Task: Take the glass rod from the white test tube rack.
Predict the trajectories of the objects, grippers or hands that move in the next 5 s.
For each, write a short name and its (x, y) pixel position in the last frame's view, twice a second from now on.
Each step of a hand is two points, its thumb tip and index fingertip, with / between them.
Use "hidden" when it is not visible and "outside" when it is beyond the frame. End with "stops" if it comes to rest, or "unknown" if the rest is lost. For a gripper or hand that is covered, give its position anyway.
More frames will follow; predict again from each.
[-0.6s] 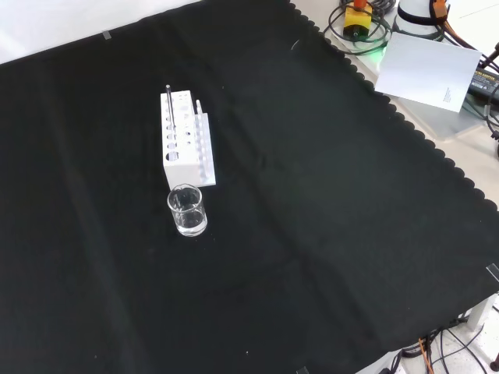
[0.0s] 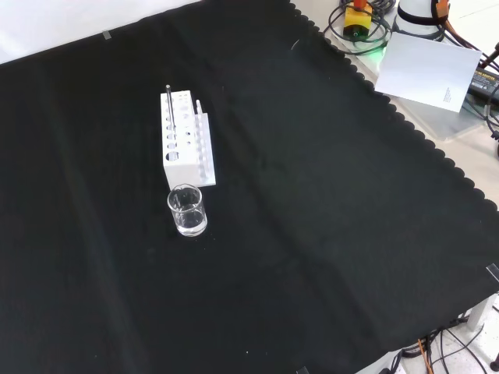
white five-fingered robot hand: outside outside outside outside outside (155, 16)/(111, 9) (158, 37)/(120, 31) (165, 55)/(129, 52) (169, 70)/(136, 68) (171, 83)/(142, 82) (175, 94)/(148, 94)

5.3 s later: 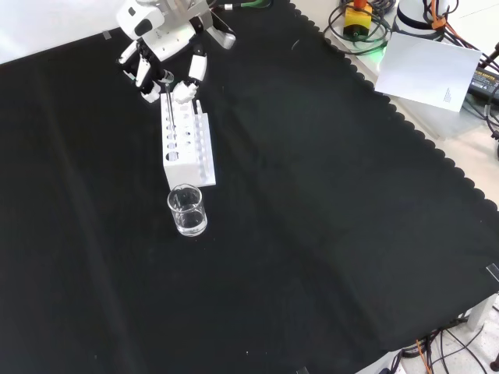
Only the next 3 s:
glass rod: (172, 127) (172, 127) (174, 127) (174, 121) (173, 114) (177, 99) (180, 87)
white five-fingered robot hand: (179, 97)/(153, 98) (179, 97)/(157, 97) (177, 96)/(166, 95) (179, 86)/(168, 85) (181, 76)/(169, 76) (187, 59)/(175, 58) (193, 46)/(180, 44)

